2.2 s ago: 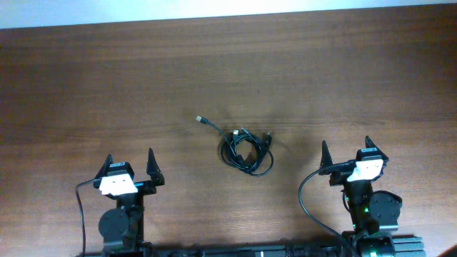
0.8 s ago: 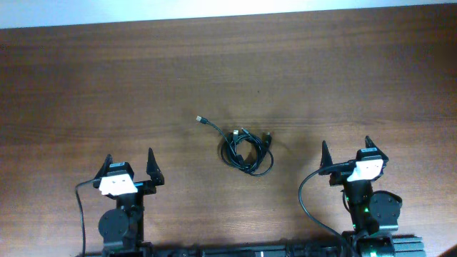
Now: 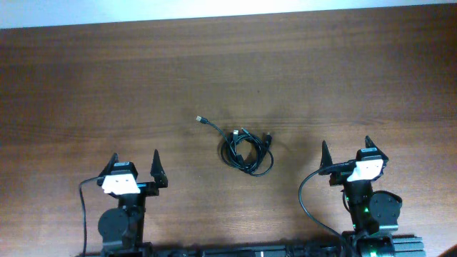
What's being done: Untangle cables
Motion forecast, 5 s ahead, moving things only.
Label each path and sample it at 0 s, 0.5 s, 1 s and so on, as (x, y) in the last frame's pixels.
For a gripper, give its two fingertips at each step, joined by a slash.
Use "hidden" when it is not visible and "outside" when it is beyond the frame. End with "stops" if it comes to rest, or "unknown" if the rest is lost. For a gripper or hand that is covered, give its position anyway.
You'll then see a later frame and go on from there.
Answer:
black cable bundle: (245, 150) (245, 150) (245, 150) (245, 150) (245, 150) (243, 150) (216, 138) (204, 126) (196, 124) (208, 125) (209, 116)
robot's left gripper: (119, 155)/(156, 152) (146, 133)/(179, 135) (188, 139)/(215, 147) (202, 145)/(230, 143) (204, 156)/(232, 147) (217, 160)/(238, 154) (205, 144)/(206, 144) (190, 131)/(191, 131) (182, 130)/(183, 130) (194, 129)/(195, 128) (196, 115)/(197, 115)
robot's right gripper: (324, 142)/(362, 138) (325, 142)/(363, 138) (325, 142)/(363, 138) (325, 142)/(363, 138) (325, 142)/(363, 138) (325, 142)/(363, 138) (325, 142)/(363, 138) (325, 142)/(363, 138) (295, 163)/(304, 157) (294, 141)/(313, 143) (242, 135)/(253, 140)

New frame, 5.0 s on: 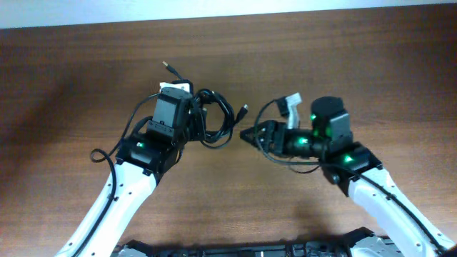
black cable bundle: (209, 116) (214, 116) (213, 120) (222, 130) (230, 140) (239, 151) (238, 141) (236, 132) (238, 129) (238, 129) (252, 121)
robot's left gripper: (196, 115)/(197, 115) (199, 116)/(200, 116) (195, 116)/(196, 116) (211, 125)/(212, 125) (230, 138)/(231, 139) (232, 140)/(232, 140) (221, 124)/(239, 137) (183, 124)/(204, 119) (204, 141)/(218, 137) (216, 150)/(225, 150) (193, 158)/(202, 155)
robot's right gripper: (242, 135)/(253, 140) (224, 139)/(224, 140) (238, 150)/(239, 151) (231, 149)/(249, 149) (246, 146)/(249, 146) (248, 147)/(249, 147) (245, 138)/(246, 138) (244, 126)/(245, 126) (245, 125)/(246, 126) (247, 124)/(248, 124) (271, 104)/(272, 105)

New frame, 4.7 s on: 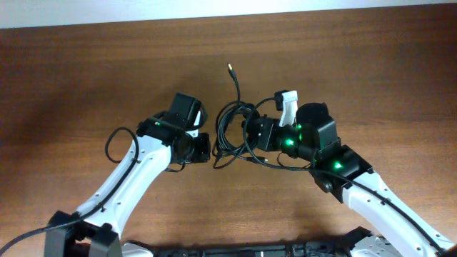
black cable bundle: (237, 129) (262, 116) (280, 109) (270, 127) (268, 142) (262, 150) (263, 151) (261, 154) (259, 156) stops
robot's left gripper: (198, 154)/(207, 153) (190, 158)/(201, 154) (179, 136)/(202, 127) (217, 121)/(235, 124) (203, 102)/(220, 108) (216, 103)/(234, 105) (232, 91)/(250, 96) (242, 93)/(260, 96) (255, 98)/(259, 99) (256, 124)/(258, 124) (254, 137)/(257, 137)
robot's right gripper: (245, 123)/(246, 123) (291, 98)/(292, 99) (288, 107)/(289, 107) (277, 120)/(278, 120) (275, 138)/(275, 138) (269, 145)/(270, 145) (270, 145)/(270, 145) (269, 149)/(270, 149) (267, 151)/(267, 151) (266, 145)/(266, 145) (267, 146)/(267, 146)

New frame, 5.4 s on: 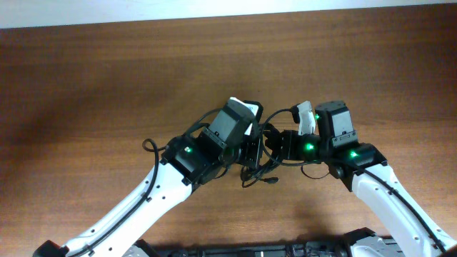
black cable bundle: (257, 152) (250, 156) (268, 161) (281, 164) (291, 166) (296, 169) (247, 132) (226, 115) (225, 108) (225, 100) (224, 102)
robot's left gripper: (258, 144)/(261, 144) (241, 144)/(263, 147) (182, 118)/(221, 114) (192, 126)/(229, 123) (269, 156)/(292, 160) (280, 158)/(280, 158) (224, 119)/(225, 119) (207, 118)/(207, 117) (194, 122)/(195, 121) (202, 109)/(203, 108) (200, 109)/(201, 108)
robot's right gripper: (269, 143)/(269, 143) (267, 143)/(268, 144) (262, 127)/(267, 129) (315, 135)/(343, 156) (316, 134)/(343, 156) (309, 135)/(335, 157) (286, 144)/(314, 161) (220, 142)/(247, 148) (235, 121)/(259, 135) (253, 144)/(281, 157) (229, 127)/(255, 131)

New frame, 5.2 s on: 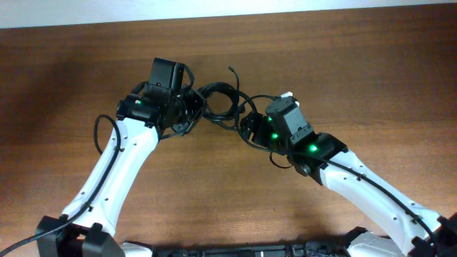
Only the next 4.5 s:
black cable bundle: (224, 104) (226, 115) (224, 106) (224, 100) (228, 107) (234, 115) (241, 123) (233, 119) (234, 125) (236, 130)
robot's left gripper: (203, 110)/(204, 109) (204, 109)/(205, 108) (221, 97)/(222, 96) (211, 90)/(212, 89) (217, 98)/(218, 97) (206, 98)/(207, 98) (225, 113)/(226, 113) (217, 109)/(218, 110) (234, 119)/(235, 119) (230, 104)/(231, 104)
robot's right gripper: (242, 122)/(269, 133) (257, 144)/(288, 151) (240, 150)/(269, 148) (250, 140)/(278, 132) (241, 125)/(258, 118) (243, 144)/(243, 144) (272, 140)/(272, 139) (246, 131)/(262, 120) (257, 117)/(258, 116) (246, 130)/(246, 129)

